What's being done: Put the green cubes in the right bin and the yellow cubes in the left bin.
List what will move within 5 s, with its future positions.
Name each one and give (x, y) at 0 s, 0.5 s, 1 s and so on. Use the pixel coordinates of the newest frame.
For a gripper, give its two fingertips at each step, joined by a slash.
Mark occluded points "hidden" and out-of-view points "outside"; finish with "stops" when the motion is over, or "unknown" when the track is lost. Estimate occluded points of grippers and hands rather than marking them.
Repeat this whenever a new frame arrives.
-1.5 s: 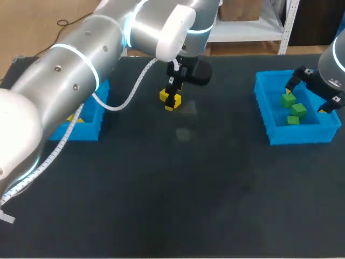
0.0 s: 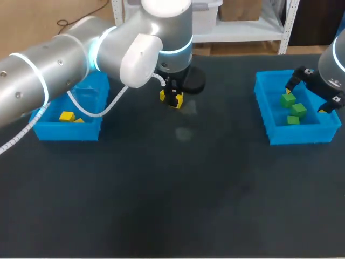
yellow cube: (176, 100) (154, 64) (88, 66) (81, 107) stops
robot's left gripper: (180, 97)/(176, 105) (153, 60)/(153, 69) (86, 64)/(90, 73) (82, 65)/(89, 86) (126, 40)/(138, 63) (150, 34)/(170, 46) (156, 46)/(174, 60) (163, 50)/(181, 65) (157, 65)/(175, 79) (160, 84)/(179, 97) (163, 90)/(173, 98)

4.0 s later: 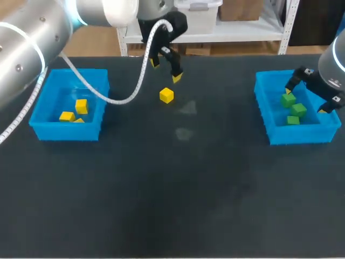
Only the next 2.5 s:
yellow cube: (167, 96) (166, 95) (166, 95) (148, 76) (117, 54) (83, 67)
robot's left gripper: (157, 65)/(175, 79) (160, 84)/(179, 97) (163, 90)/(173, 98) (160, 76)/(166, 82) (112, 47)/(120, 52) (71, 73)/(80, 76)

